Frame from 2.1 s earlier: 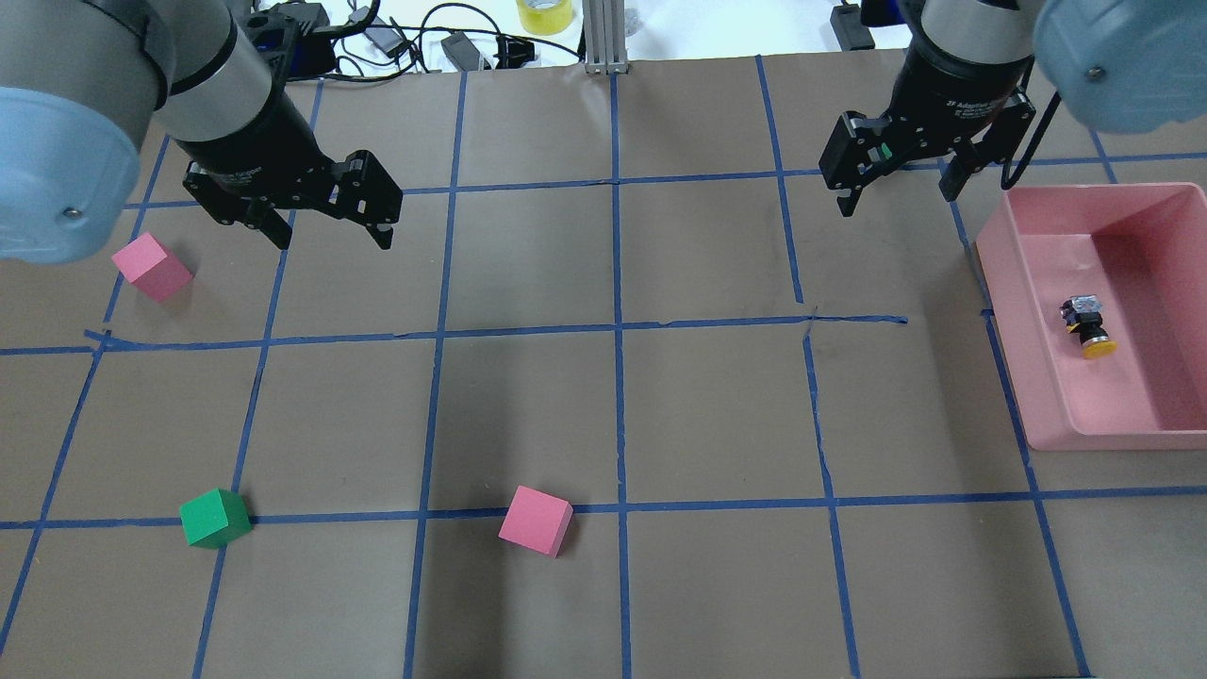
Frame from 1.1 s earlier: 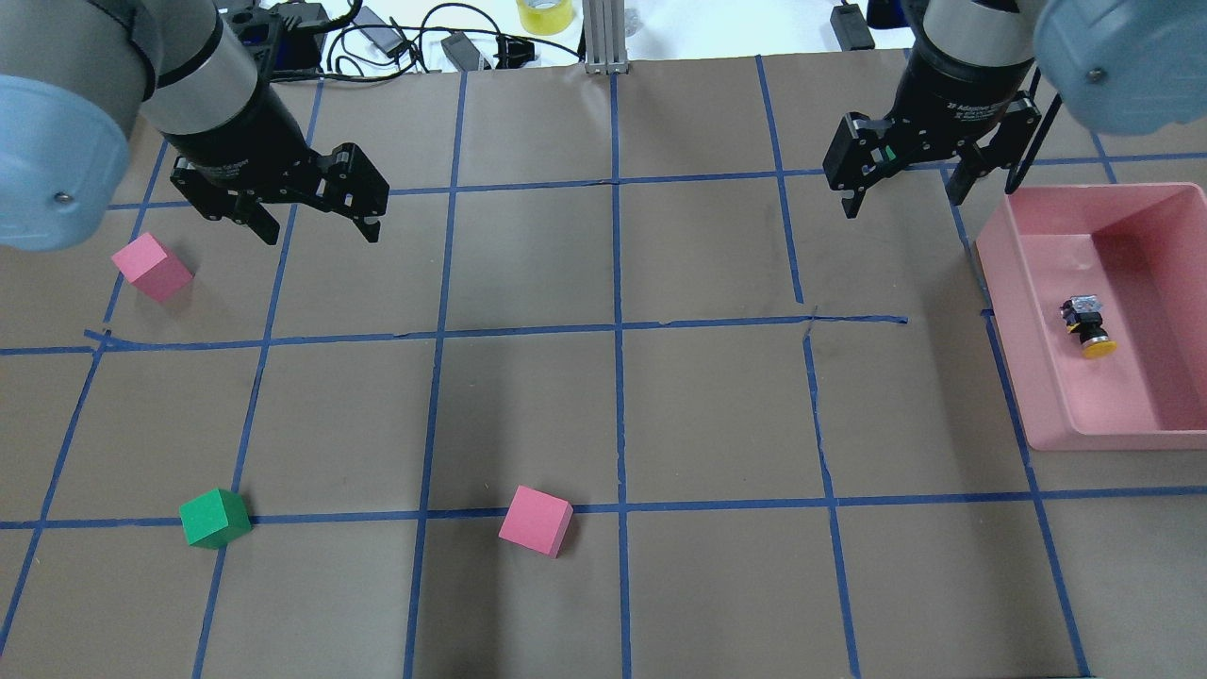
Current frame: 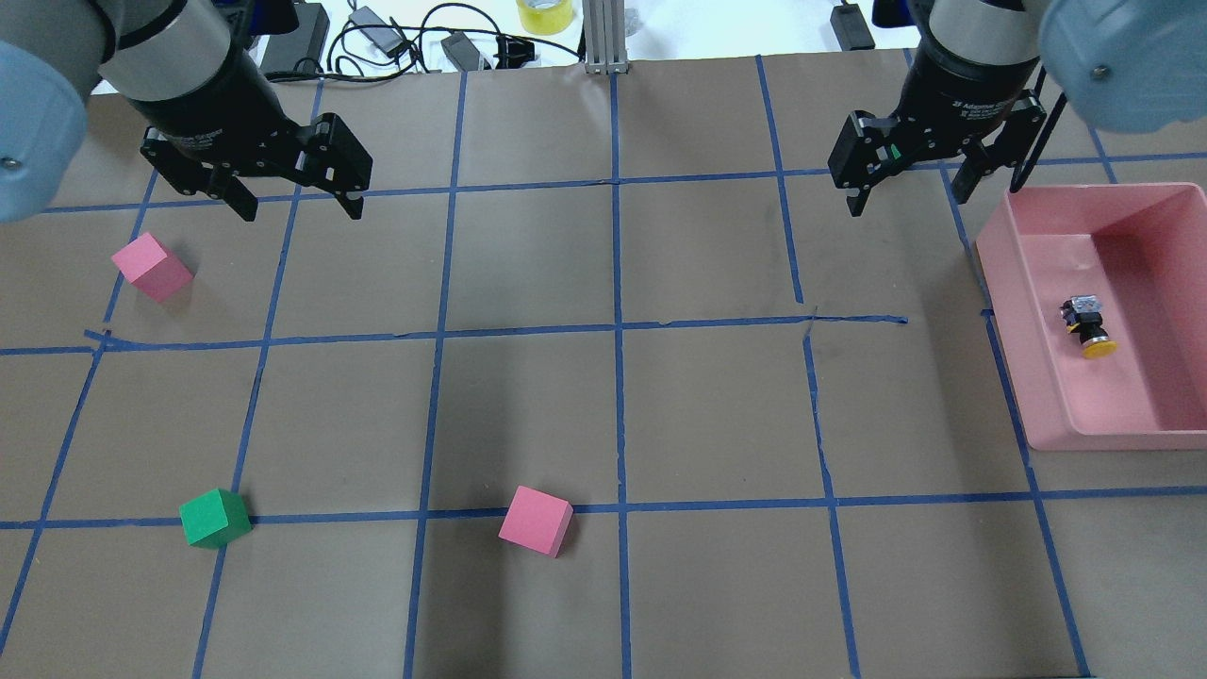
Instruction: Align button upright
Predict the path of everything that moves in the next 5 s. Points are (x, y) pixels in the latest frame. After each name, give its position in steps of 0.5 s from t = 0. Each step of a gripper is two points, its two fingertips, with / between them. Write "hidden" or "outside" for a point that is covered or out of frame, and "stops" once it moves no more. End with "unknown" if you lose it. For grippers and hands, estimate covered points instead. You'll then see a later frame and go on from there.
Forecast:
yellow-capped black push button: (1086, 324) (1086, 324) (1086, 324) (1086, 324) (1086, 324) (1086, 324) (1086, 324) (1086, 324) (1090, 326) (1107, 308) (1136, 274)
robot's right gripper: (856, 209)/(952, 198) (882, 199)/(977, 188) (1030, 208)/(1120, 204) (1086, 218)/(1175, 212) (1064, 244)/(1148, 248) (1059, 286)/(1139, 294) (1074, 311)/(1152, 318) (1067, 322)/(1141, 325) (1071, 334)/(1120, 336) (1098, 322)/(1125, 322) (1132, 280)/(1162, 280)

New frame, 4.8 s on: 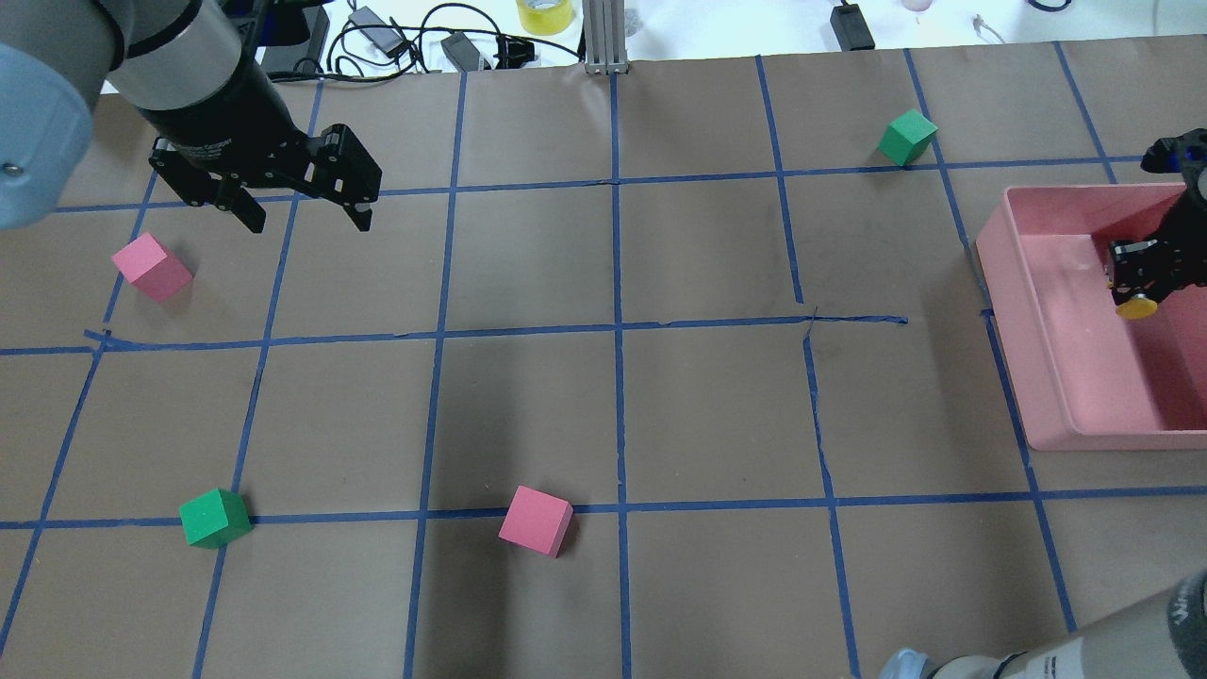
yellow-capped black push button: (1132, 285) (1144, 257) (977, 237) (790, 218) (671, 215) (639, 233) (608, 251) (600, 264) stops
robot's left gripper: (265, 225)/(364, 223) (265, 225)/(363, 223) (265, 225)/(363, 223) (265, 225)/(363, 223) (265, 226)/(364, 224) (266, 227)/(364, 224) (268, 233)/(366, 230) (290, 250)/(387, 245) (323, 262)/(415, 262) (365, 280)/(450, 281) (420, 300)/(499, 295)
robot's right gripper: (1121, 297)/(1150, 297) (1133, 264)/(1163, 264) (1038, 216)/(1067, 212) (785, 214)/(810, 209) (635, 228)/(658, 225) (596, 252)/(619, 249) (588, 267)/(611, 264) (592, 279)/(616, 276) (575, 260)/(634, 254) (638, 219)/(706, 208) (835, 189)/(912, 167)

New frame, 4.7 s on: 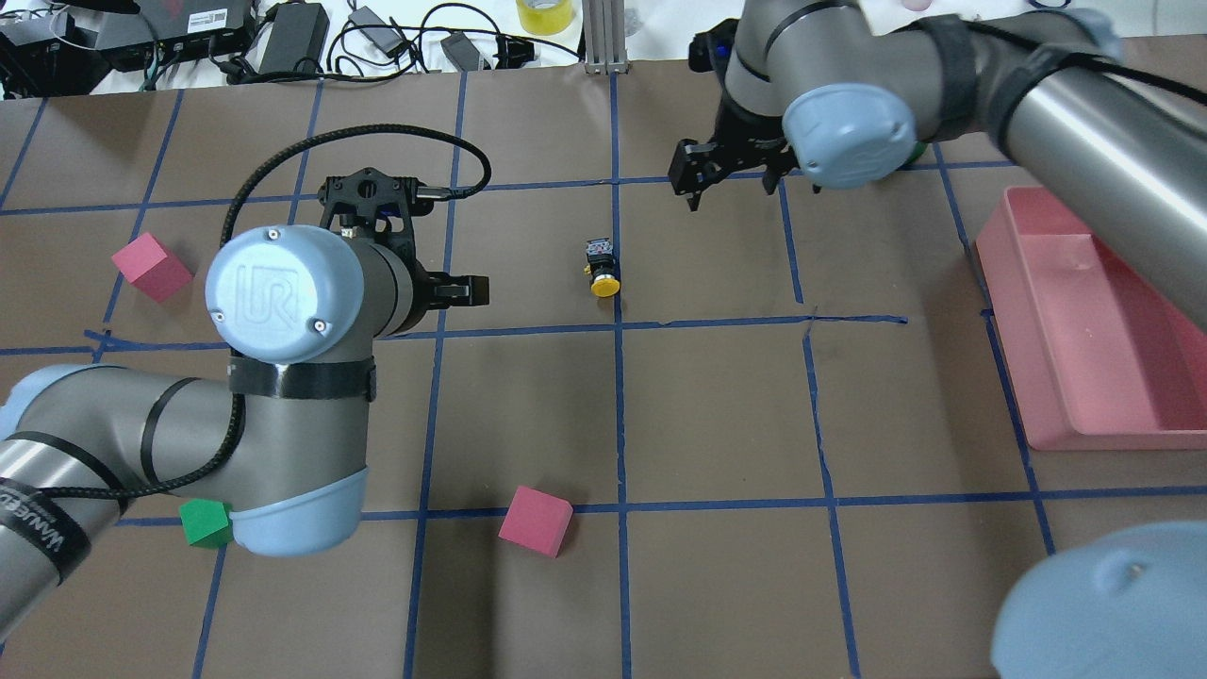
robot's left gripper: (381, 289)/(464, 288) (442, 300)/(519, 294) (500, 301)/(572, 298) (551, 298)/(618, 297) (573, 286)/(635, 285) (577, 287)/(636, 285) (580, 285)/(636, 283) (586, 282)/(626, 281) (594, 266)/(621, 265) (597, 244)/(627, 244) (600, 264)/(631, 262)
robot's right gripper: (692, 205)/(762, 190) (888, 187)/(968, 165) (927, 177)/(1012, 155) (911, 164)/(997, 147) (851, 170)/(942, 159) (841, 186)/(933, 174) (825, 201)/(917, 187) (848, 206)/(943, 186) (857, 204)/(952, 182) (833, 204)/(926, 186) (831, 206)/(923, 189)

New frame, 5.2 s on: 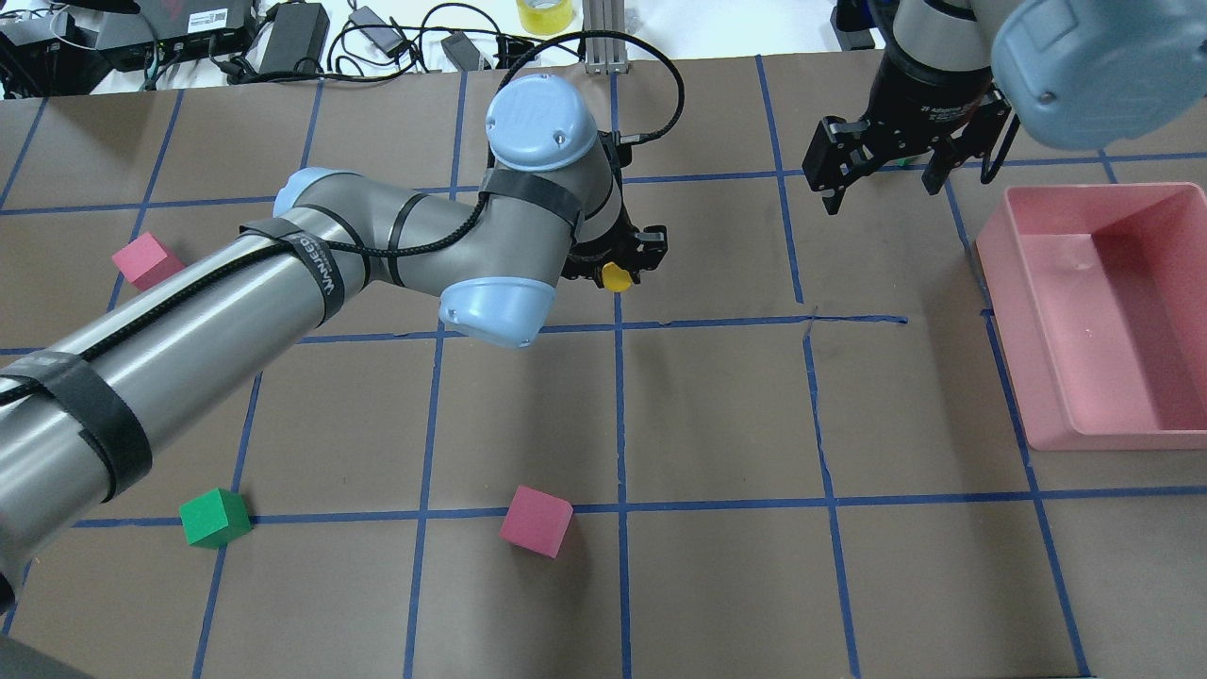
yellow-capped black push button: (615, 274) (616, 287) (617, 294) (617, 299) stops
robot's left gripper: (602, 278)/(633, 275) (608, 300)/(634, 282) (620, 309)/(640, 287) (611, 308)/(630, 285) (615, 313)/(633, 290) (595, 319)/(636, 268) (531, 275)/(591, 233) (419, 228)/(506, 213) (329, 222)/(424, 228) (309, 198)/(402, 201) (310, 197)/(404, 205)

